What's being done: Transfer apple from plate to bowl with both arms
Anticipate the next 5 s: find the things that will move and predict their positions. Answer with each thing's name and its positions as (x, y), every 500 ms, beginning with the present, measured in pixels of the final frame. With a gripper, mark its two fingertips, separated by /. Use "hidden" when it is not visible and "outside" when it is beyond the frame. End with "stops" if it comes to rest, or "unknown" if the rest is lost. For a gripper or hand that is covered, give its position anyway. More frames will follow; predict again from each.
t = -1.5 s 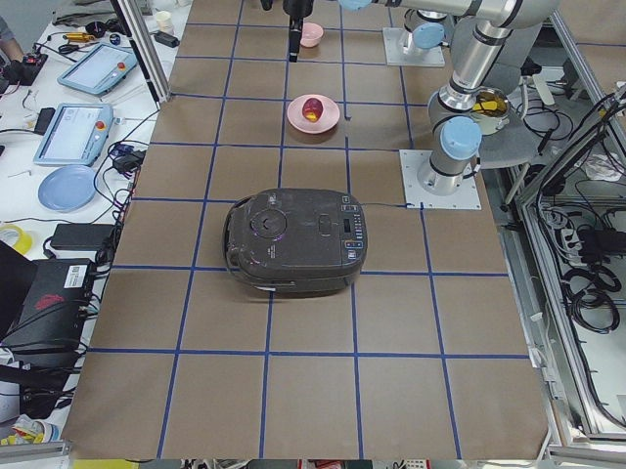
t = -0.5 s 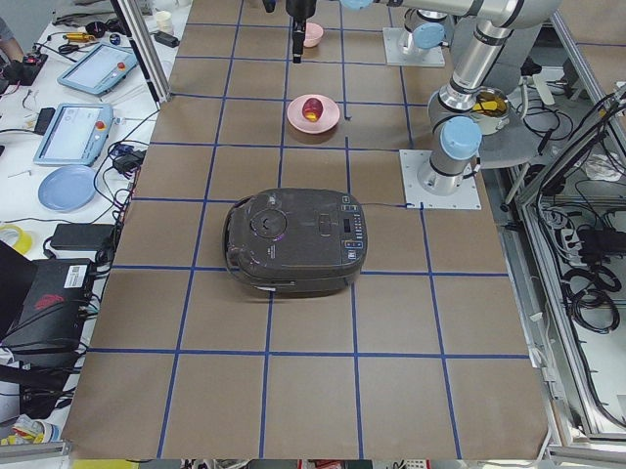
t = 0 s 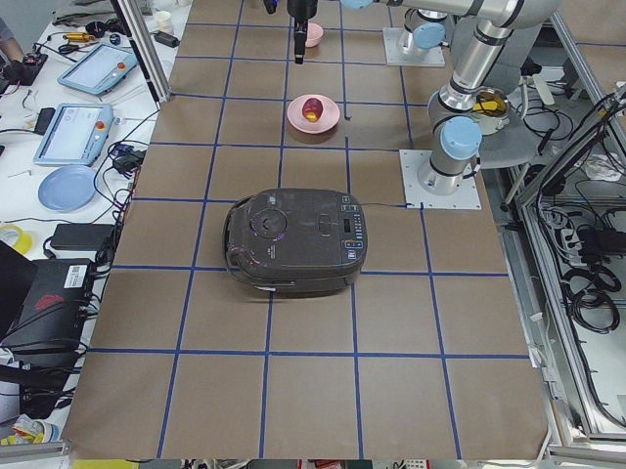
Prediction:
red and yellow apple: (312, 109) (312, 109) (312, 109) (312, 109) (312, 109) (312, 109) (308, 105) (299, 96) (290, 89) (284, 89) (281, 90)
small pink bowl: (309, 34) hidden hidden hidden hidden hidden hidden hidden hidden hidden (306, 60)
left gripper: (299, 64)/(299, 56) (301, 76)/(301, 66) (303, 87)/(303, 77) (305, 98)/(305, 88) (309, 109)/(309, 99) (310, 114)/(310, 105) (306, 110)/(306, 102) (297, 102)/(297, 93) (289, 95)/(289, 86) (282, 94)/(283, 86) (279, 96)/(280, 87)
right gripper: outside outside outside outside (308, 29)/(308, 22) (309, 31)/(309, 25) (309, 31)/(309, 27) (307, 30)/(307, 26) (306, 33)/(306, 29) (306, 43)/(306, 39) (307, 55)/(307, 51)

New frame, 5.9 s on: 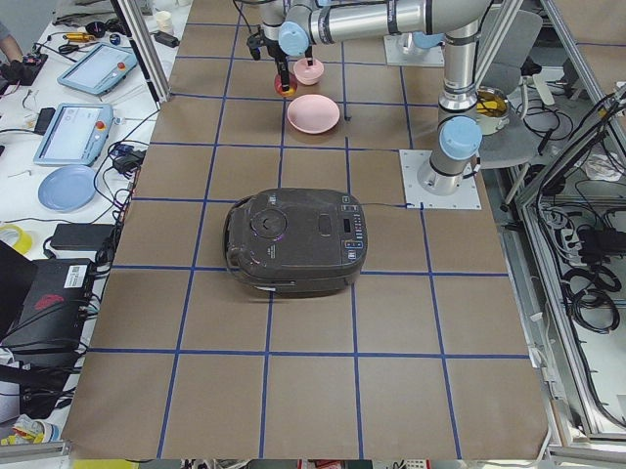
red and yellow apple: (286, 85) (295, 72) (304, 59) (307, 63) (308, 67) stops
left gripper: (286, 90)/(284, 81) (297, 76)/(292, 69) (309, 62)/(301, 56) (314, 65)/(303, 60) (313, 70)/(303, 64) (305, 71)/(302, 64) (296, 67)/(295, 60) (287, 61)/(288, 54) (282, 57)/(284, 49) (287, 56)/(289, 48) (290, 55)/(291, 47)
right gripper: (310, 65)/(310, 61) (308, 54)/(308, 48) (306, 43)/(306, 36) outside outside outside outside outside outside outside outside

